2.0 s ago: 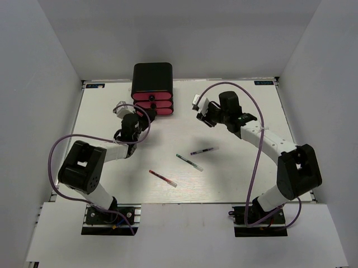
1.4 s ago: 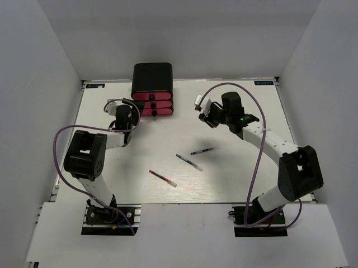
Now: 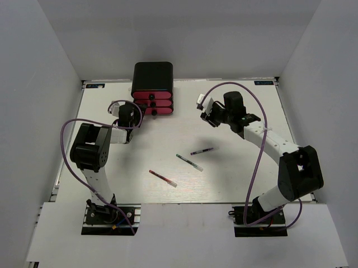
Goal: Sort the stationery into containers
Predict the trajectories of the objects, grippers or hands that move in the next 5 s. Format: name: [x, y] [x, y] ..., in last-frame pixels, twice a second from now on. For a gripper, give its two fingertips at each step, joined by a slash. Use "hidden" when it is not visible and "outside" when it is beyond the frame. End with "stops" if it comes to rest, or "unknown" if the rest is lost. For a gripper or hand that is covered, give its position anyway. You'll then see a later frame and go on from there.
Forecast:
pink drawer with black knob: [154, 108] [154, 108] [154, 108] [154, 107] [154, 107] [154, 110] [154, 114] stops
robot's left gripper: [142, 115]/[146, 105] [146, 115]/[148, 110] [149, 116]/[151, 110] [151, 115]/[153, 109] [153, 113]/[154, 109] [152, 118]/[154, 114] [150, 127]/[153, 120] [147, 131]/[153, 121] [141, 138]/[142, 137] [134, 157]/[138, 152] [136, 169]/[141, 161]
robot's right gripper: [203, 118]/[205, 113] [203, 119]/[206, 114] [203, 119]/[206, 114] [203, 119]/[206, 114] [204, 119]/[206, 114] [204, 119]/[206, 114] [202, 122]/[205, 114] [199, 145]/[198, 128] [195, 170]/[192, 162] [189, 165]/[190, 155] [187, 162]/[187, 159]

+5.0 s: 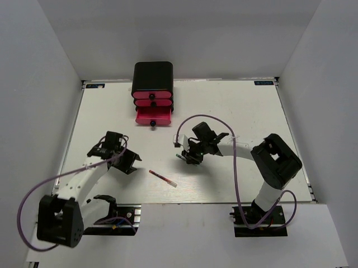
green pen: [189, 162] [186, 159] [167, 127] [158, 115] [155, 114] [156, 116] [156, 116] hidden hidden hidden [156, 116]
red pen: [163, 178] [163, 178] [163, 178] [163, 178] [163, 178] [163, 178] [164, 165] [162, 130] [157, 116] stops
robot's left gripper: [136, 169]/[141, 161] [145, 181]/[152, 172] [153, 184]/[160, 174] [157, 183]/[164, 173] [157, 185]/[164, 175] [161, 182]/[165, 178] [164, 173]/[165, 173] [164, 129]/[164, 128] [159, 115]/[160, 114] [159, 118]/[160, 108] [153, 111]/[155, 104]
robot's right gripper: [187, 162]/[187, 159] [185, 159]/[185, 159] [164, 122]/[164, 122] [154, 112]/[154, 112] [152, 113]/[152, 109] [164, 116]/[165, 111] [193, 125]/[198, 114] [204, 140]/[204, 139] [206, 144]/[206, 141] [206, 146]/[207, 140] [205, 152]/[205, 143]

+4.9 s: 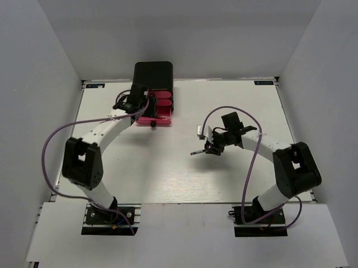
purple pen: [204, 151] [204, 146] [192, 126] [162, 117] [154, 116] [154, 114] stops
robot's left gripper: [156, 110]/[157, 102] [135, 147]/[142, 135] [131, 160]/[138, 148] [131, 161]/[139, 149] stops
robot's right gripper: [206, 152]/[206, 144] [204, 148]/[203, 144] [193, 129]/[193, 129] [162, 115]/[162, 115] [150, 112]/[150, 112] [151, 119]/[152, 108] [157, 111]/[157, 109] [167, 113]/[167, 113] [171, 120]/[171, 120] [171, 118]/[171, 118] [171, 117]/[171, 117]

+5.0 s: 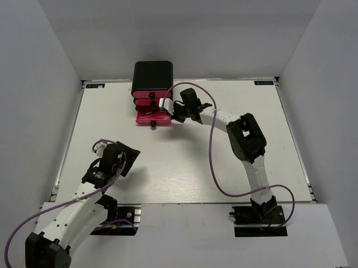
pink drawer with black knob: [153, 115] [153, 115] [153, 115] [153, 115] [153, 114] [153, 112] [153, 109] [154, 106] stops
robot's left gripper: [131, 164]/[139, 152] [134, 162]/[141, 150] [146, 152]/[150, 144] [159, 135]/[159, 135] [161, 126]/[161, 126] [161, 123]/[162, 119] [163, 120]/[164, 114] [164, 117]/[165, 110] [164, 118]/[164, 117] [156, 125]/[157, 122] [150, 121]/[150, 115]
robot's right gripper: [171, 117]/[171, 117] [170, 116]/[170, 116] [181, 118]/[182, 113] [197, 122]/[198, 121] [202, 123]/[203, 122] [205, 125]/[205, 124] stops

